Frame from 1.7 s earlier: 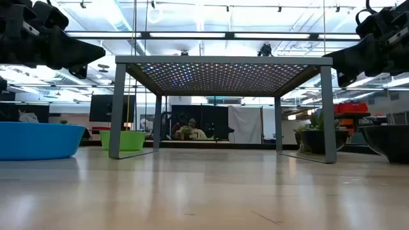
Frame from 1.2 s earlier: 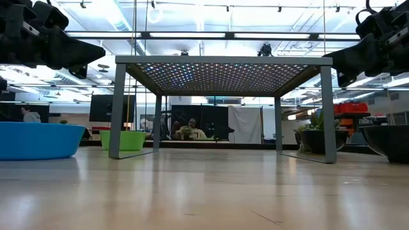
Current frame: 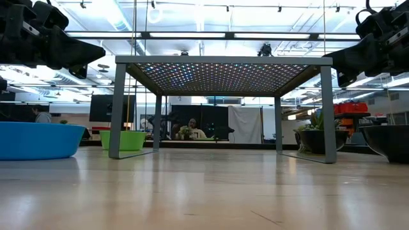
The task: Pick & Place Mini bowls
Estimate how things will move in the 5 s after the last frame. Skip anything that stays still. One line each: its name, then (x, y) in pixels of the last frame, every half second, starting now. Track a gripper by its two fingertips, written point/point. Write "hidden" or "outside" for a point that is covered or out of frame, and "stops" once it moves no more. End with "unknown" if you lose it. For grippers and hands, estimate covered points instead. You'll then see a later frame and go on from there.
robot's right gripper: (322, 58)/(320, 59) (322, 58)/(320, 59) (322, 58)/(320, 59) (322, 58)/(320, 59) (322, 58)/(321, 59) (322, 58)/(321, 59) (322, 57)/(320, 58) (329, 13)/(327, 15) outside outside outside

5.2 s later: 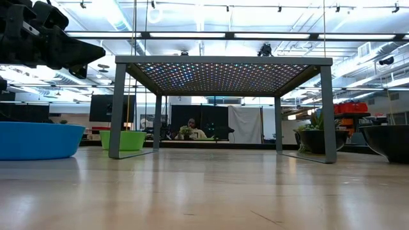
robot's right gripper: outside outside outside outside outside outside outside outside outside (380, 30)/(380, 30) outside

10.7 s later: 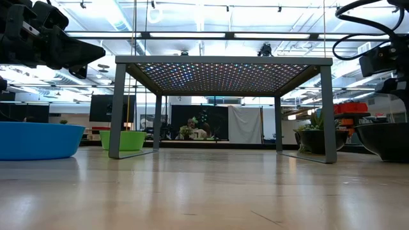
black mini bowl: (396, 142) (393, 134) (386, 112) (371, 74) (349, 47) (309, 34) (278, 35) (264, 42) (259, 49) (260, 55) (260, 56)
robot's right gripper: outside outside outside (391, 61)/(391, 61) (364, 35)/(364, 35) (325, 26)/(325, 26) (296, 31)/(296, 31) (283, 42)/(283, 42) (278, 44)/(278, 44) (281, 54)/(281, 54) (286, 56)/(279, 56)

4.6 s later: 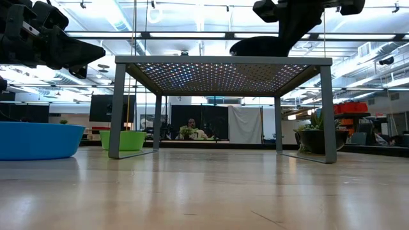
robot's right gripper: (281, 55)/(281, 55) (287, 56)/(278, 56) (286, 55)/(276, 55) (288, 42)/(273, 42) (297, 20)/(285, 22) (321, 26)/(308, 29) (336, 64)/(325, 66) (327, 74)/(321, 75) (325, 80)/(325, 82) (328, 82)/(320, 82) (332, 104)/(322, 102)

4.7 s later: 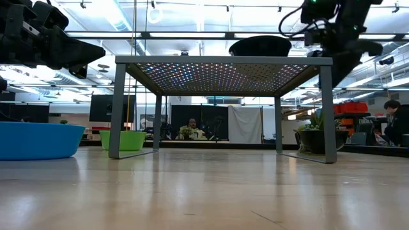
black mini bowl: (323, 141) (323, 141) (323, 141) (323, 141) (323, 141) (322, 141) (320, 140) (320, 139) (318, 134) (316, 115) (317, 94)
robot's right gripper: (327, 90)/(319, 89) (336, 113)/(326, 111) (339, 126)/(328, 123) (339, 133)/(328, 129) (338, 139)/(327, 135) (336, 140)/(330, 138) (332, 138)/(331, 138) (332, 138)/(332, 138) (327, 129)/(327, 129) (321, 111)/(321, 111) (316, 83)/(316, 83)

